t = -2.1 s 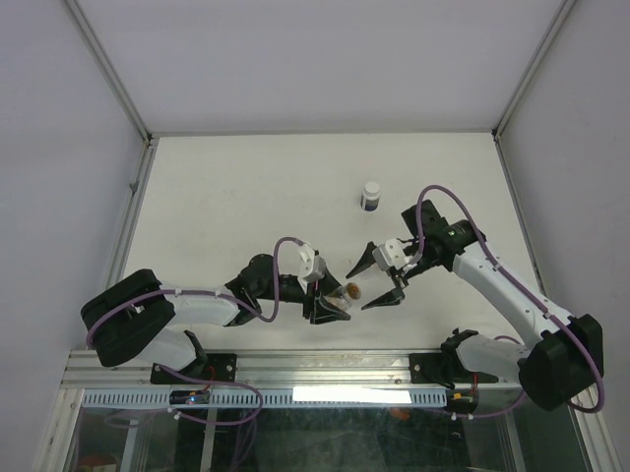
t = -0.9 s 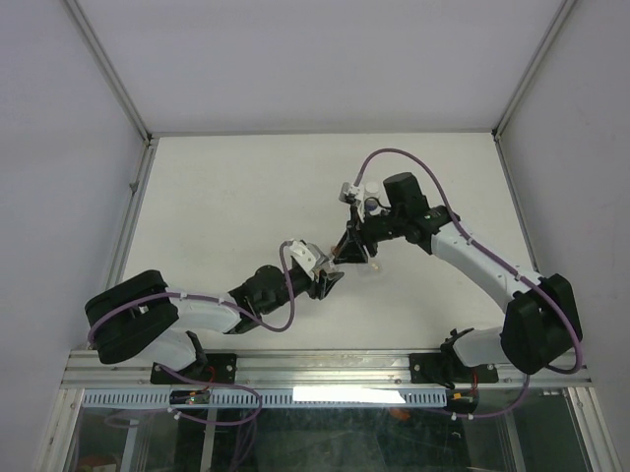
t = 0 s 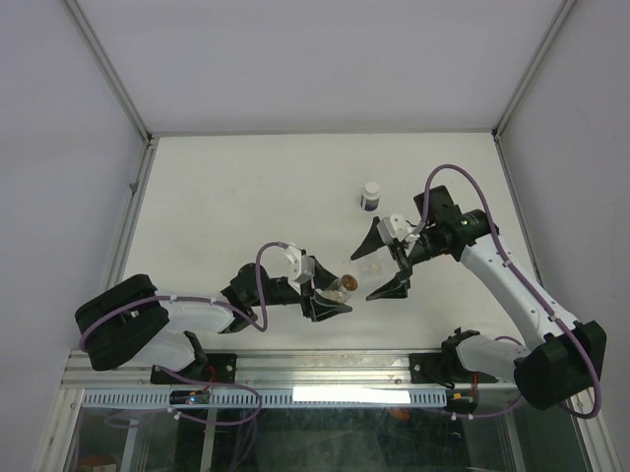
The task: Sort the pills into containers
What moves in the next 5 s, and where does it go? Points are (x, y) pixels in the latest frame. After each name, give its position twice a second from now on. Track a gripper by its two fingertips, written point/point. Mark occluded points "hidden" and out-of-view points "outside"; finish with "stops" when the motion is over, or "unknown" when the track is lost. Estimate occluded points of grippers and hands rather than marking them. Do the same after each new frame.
clear pill bottle with amber top: (341, 288) (345, 292) (345, 289) (336, 262) (340, 279) (346, 296) (349, 296) (347, 289) (339, 266) (332, 269) (339, 290)
robot's left gripper: (350, 287)/(352, 306) (355, 293)/(355, 312) (355, 291)/(355, 309) (336, 257)/(348, 270) (340, 282)/(346, 299) (356, 297)/(356, 316) (359, 299)/(358, 317) (358, 298)/(358, 315) (340, 259)/(352, 273) (334, 268)/(344, 283) (351, 291)/(352, 309)
robot's right gripper: (365, 297)/(351, 259) (362, 302)/(349, 276) (354, 294)/(347, 279) (336, 260)/(339, 246) (359, 277)/(353, 242) (366, 305)/(351, 269) (361, 306)/(349, 280) (356, 299)/(349, 284) (339, 260)/(341, 249) (351, 272)/(350, 241) (366, 306)/(350, 269)

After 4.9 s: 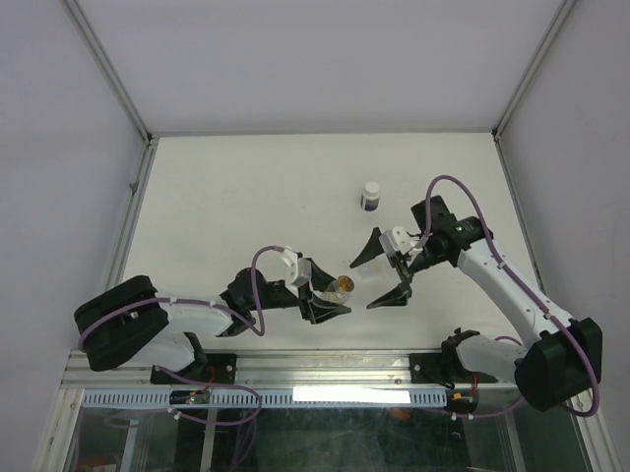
clear pill bottle with amber top: (338, 289) (348, 296) (344, 288) (337, 271) (325, 271) (337, 291) (342, 295) (341, 292) (338, 268) (342, 283) (348, 299)
robot's left gripper: (349, 289)/(351, 308) (358, 299)/(358, 317) (358, 296)/(359, 314) (338, 261)/(351, 274) (328, 270)/(338, 284) (351, 293)/(349, 311) (355, 300)/(352, 317) (355, 299)/(352, 316) (345, 264)/(357, 275) (350, 287)/(355, 303) (364, 302)/(363, 320)
robot's right gripper: (366, 305)/(350, 268) (360, 307)/(347, 280) (354, 299)/(347, 284) (336, 264)/(337, 253) (350, 280)/(345, 249) (364, 307)/(346, 270) (355, 304)/(342, 281) (348, 296)/(341, 282) (335, 263)/(337, 251) (356, 284)/(347, 250) (360, 308)/(343, 276)

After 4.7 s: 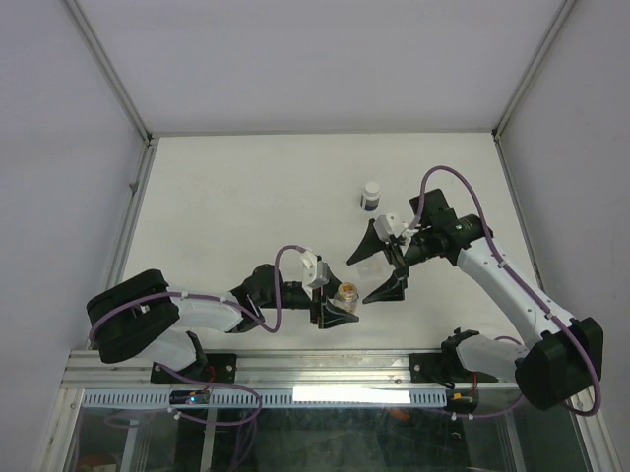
clear pill bottle with amber top: (345, 297) (349, 301) (349, 300) (338, 282) (337, 265) (336, 257) (337, 263) (339, 285) (346, 294) stops
robot's left gripper: (358, 298)/(359, 317) (364, 304)/(363, 322) (363, 302)/(362, 320) (348, 280)/(354, 296) (342, 261)/(353, 275) (340, 256)/(353, 268) (339, 255)/(352, 266) (348, 286)/(351, 302) (358, 299)/(356, 316) stops
robot's right gripper: (362, 300)/(347, 264) (356, 309)/(342, 283) (351, 305)/(342, 290) (340, 286)/(335, 271) (336, 265)/(335, 252) (335, 258)/(336, 246) (335, 263)/(338, 242) (365, 302)/(349, 264) (359, 310)/(344, 283) (352, 301)/(343, 286) (350, 300)/(342, 285)

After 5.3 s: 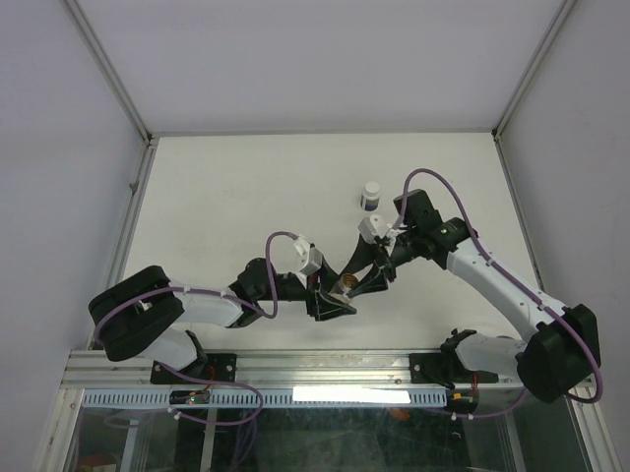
clear pill bottle with amber top: (344, 288) (339, 273) (341, 269) (369, 249) (416, 216) (456, 193) (476, 202) (480, 209) stops
robot's left gripper: (356, 290)/(357, 307) (348, 270)/(356, 285) (334, 258)/(351, 286) (321, 255)/(339, 284) (315, 264)/(334, 291) (313, 267)/(331, 295) (316, 268)/(332, 298) (328, 269)/(342, 301) (350, 254)/(362, 284) (350, 258)/(360, 287) (358, 257)/(366, 279)
robot's right gripper: (346, 293)/(339, 279) (338, 275)/(335, 262) (342, 272)/(339, 259) (366, 250)/(367, 238) (415, 205)/(426, 197) (455, 180)/(467, 176) (473, 188)/(485, 185) (470, 205)/(495, 198) (414, 227)/(426, 209) (385, 245)/(388, 239) (386, 243)/(388, 241)

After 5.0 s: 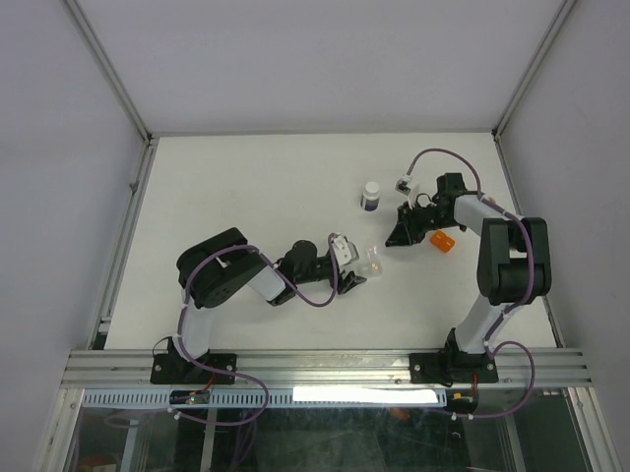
robot's right gripper: (386, 243)/(388, 241) (386, 244)/(388, 243) (380, 247)/(382, 246) (375, 247)/(376, 247) (373, 252)/(374, 251) (374, 261)/(374, 260) (375, 264)/(376, 263) (374, 258)/(374, 258) (376, 266)/(376, 266) stops

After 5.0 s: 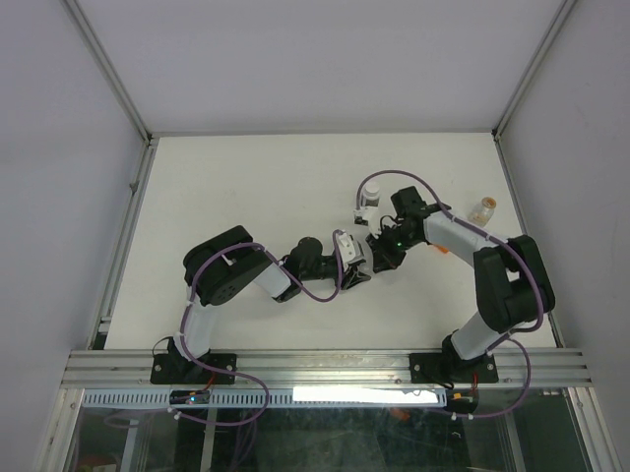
robot's right gripper: (375, 270)/(375, 270) (373, 267)/(374, 267) (380, 260)/(381, 259) (371, 266)/(371, 265) (369, 267)/(369, 266) (368, 268)/(369, 267) (367, 265)/(367, 265) (366, 269)/(366, 268) (364, 263)/(365, 262) (367, 267)/(367, 267) (369, 264)/(370, 263)

